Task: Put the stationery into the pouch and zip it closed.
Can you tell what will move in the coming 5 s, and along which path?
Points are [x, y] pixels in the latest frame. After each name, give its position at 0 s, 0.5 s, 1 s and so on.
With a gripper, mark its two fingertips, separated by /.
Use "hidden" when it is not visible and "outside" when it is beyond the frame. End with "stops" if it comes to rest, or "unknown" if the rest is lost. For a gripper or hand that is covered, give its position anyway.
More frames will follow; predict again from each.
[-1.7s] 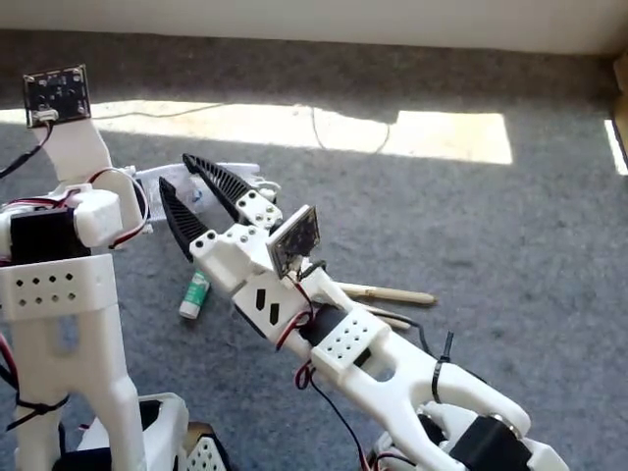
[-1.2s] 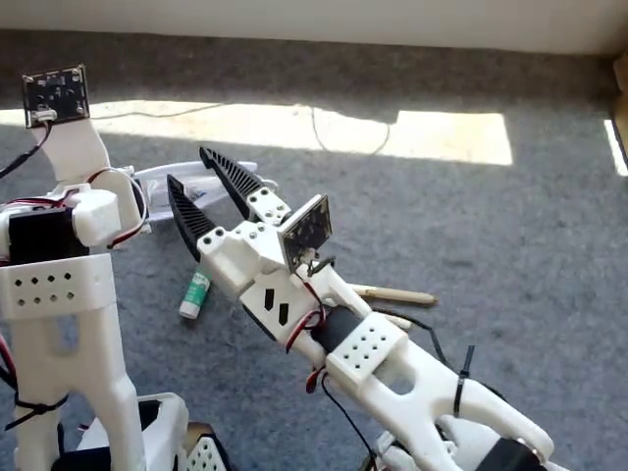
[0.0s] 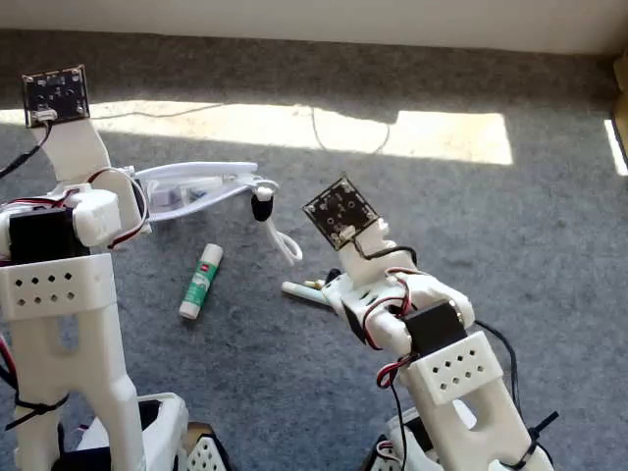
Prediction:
beige pen: [371, 291] [371, 291] [371, 291] [373, 286] hidden hidden [374, 213] [352, 180] [283, 155] [224, 136] [201, 156]
right gripper: [332, 272]/[363, 246] [336, 288]/[366, 262] [339, 296]/[367, 271] [347, 287]/[365, 270] [355, 272]/[365, 263] [363, 249]/[374, 241] [361, 199]/[374, 192] [333, 162]/[349, 156] [264, 130]/[288, 124] [205, 112]/[234, 105] [184, 141]/[211, 134]

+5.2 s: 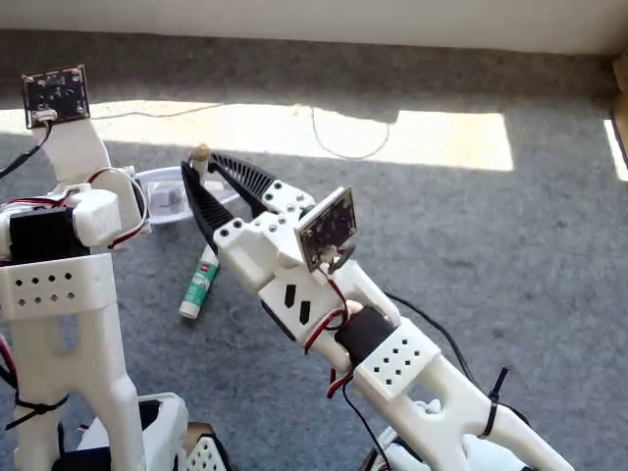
white mesh zipper pouch: [193, 194] [194, 195] [195, 192] [195, 194] [191, 193] [174, 189] [151, 184] [141, 183] [147, 182] [177, 179] [233, 177]
beige pen: [199, 174] [201, 186] [188, 195] [179, 195] [174, 196] [159, 196] [138, 195] [129, 194] [135, 194] [164, 192] [213, 185]
pastel blue and pink pen: [346, 305] [346, 305] [346, 305] hidden hidden hidden hidden hidden [344, 310] [345, 280] [363, 251]
left gripper: [133, 203]/[134, 193] [133, 203]/[134, 193] [133, 203]/[134, 193] [134, 203]/[135, 193] [129, 203]/[130, 193] [115, 203]/[115, 193] [94, 204]/[94, 195] [86, 205]/[85, 195] [92, 203]/[91, 194] [120, 195]/[120, 185] [169, 188]/[171, 179]
right gripper: [184, 163]/[209, 156] [188, 177]/[214, 170] [182, 200]/[215, 171] [228, 205]/[264, 175] [273, 234]/[310, 205] [291, 270]/[325, 243] [299, 295]/[330, 269] [307, 302]/[328, 283] [314, 289]/[324, 281] [320, 249]/[333, 242] [346, 212]/[361, 207]

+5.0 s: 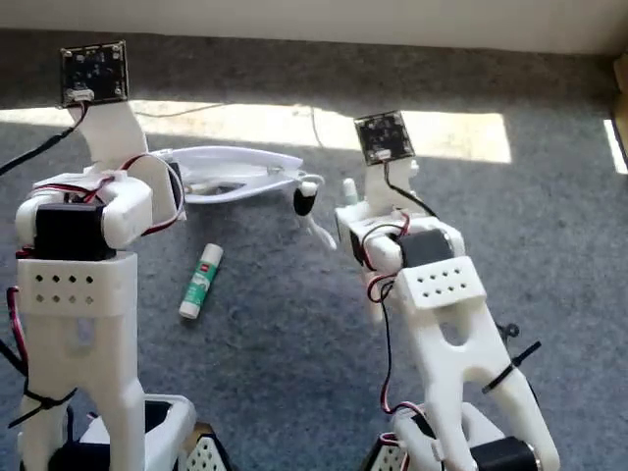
white mesh zipper pouch: [233, 177] [237, 183] [237, 183] [238, 183] [238, 184] [238, 185] [229, 185] [204, 184] [180, 183] [146, 183] [115, 185]
beige pen: [213, 185] [216, 194] [216, 194] [216, 195] [217, 197] [217, 198] [217, 198] hidden hidden hidden hidden
pastel blue and pink pen: [363, 251] [350, 211] [298, 173] [257, 145] [238, 146] [237, 160] [237, 168] hidden hidden hidden hidden
left gripper: [169, 188]/[171, 179] [173, 192]/[175, 183] [173, 192]/[175, 183] [173, 193]/[175, 183] [175, 194]/[177, 184] [175, 194]/[177, 184] [166, 195]/[167, 185] [143, 195]/[144, 185] [120, 196]/[120, 186] [90, 199]/[89, 190] [62, 206]/[60, 196]
right gripper: [346, 212]/[361, 207] [334, 163]/[356, 162] [287, 133]/[314, 129] [252, 114]/[283, 107] [234, 122]/[263, 115] [230, 135]/[257, 129] [229, 150]/[259, 143] [229, 168]/[272, 157] [229, 186]/[286, 171] [219, 218]/[282, 204] [198, 256]/[256, 251]

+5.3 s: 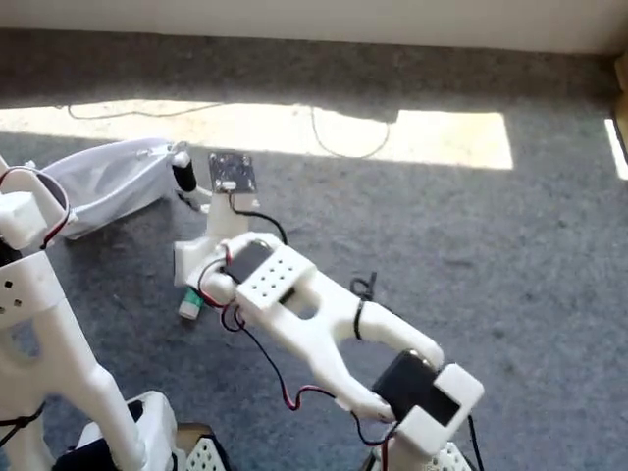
white mesh zipper pouch: [111, 186] [111, 186] [111, 186] [111, 186] [111, 186] [111, 186] [111, 186] [115, 185] [180, 180] [223, 180] [237, 184]
beige pen: hidden hidden hidden hidden hidden hidden hidden hidden [186, 192] [203, 195] [216, 199]
green and white glue stick: [201, 282] [201, 282] [205, 283] [241, 291] [299, 296] [299, 296] [300, 297] [298, 298] [303, 267] [307, 240] [272, 197]
left gripper: [57, 208]/[55, 198] [57, 208]/[55, 198] [57, 208]/[55, 198] [57, 208]/[55, 198] [57, 208]/[55, 198] [57, 208]/[55, 198] [57, 208]/[55, 198] [62, 206]/[60, 196] [121, 193]/[122, 183] [160, 189]/[161, 179] [172, 192]/[174, 183]
right gripper: [190, 265]/[245, 265] [189, 272]/[239, 274] [198, 272]/[242, 273] [231, 276]/[267, 272] [286, 278]/[315, 271] [286, 277]/[314, 273] [287, 276]/[311, 275] [289, 275]/[309, 275] [290, 237]/[315, 237] [292, 203]/[323, 202] [254, 159]/[293, 150]

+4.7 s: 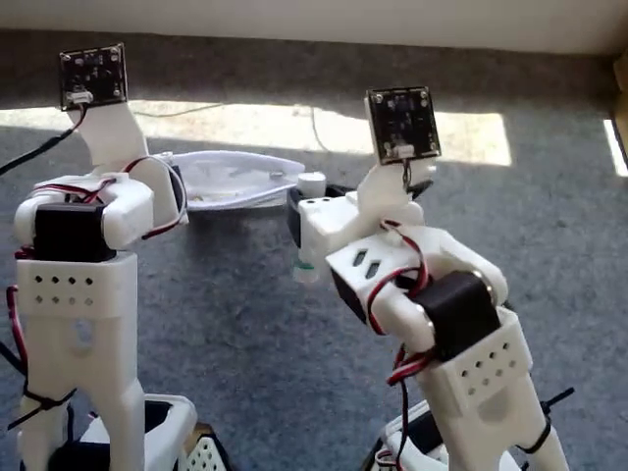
green and white glue stick: [308, 230] [251, 188] [227, 173] [227, 169] [230, 175] [235, 187] [242, 195] [238, 198] [238, 198] hidden hidden
right gripper: [292, 190]/[327, 188] [233, 152]/[271, 141] [204, 148]/[239, 131] [203, 150]/[233, 130] [206, 157]/[234, 138] [214, 171]/[246, 148] [226, 178]/[263, 149] [229, 174]/[246, 167] [226, 173]/[258, 167] [234, 191]/[263, 186] [227, 196]/[256, 191]

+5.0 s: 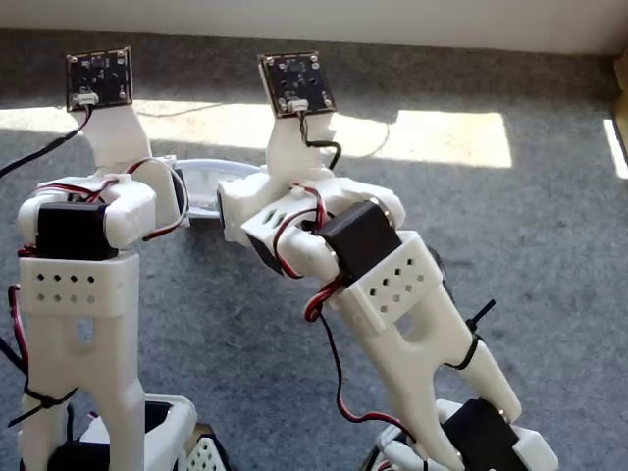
right gripper: [227, 196]/[256, 191] [222, 195]/[252, 187] [220, 181]/[251, 173] [219, 187]/[250, 180] [241, 206]/[271, 194] [307, 225]/[337, 207] [317, 242]/[350, 221] [309, 242]/[345, 219] [300, 235]/[336, 211] [287, 226]/[325, 203] [286, 222]/[324, 199]

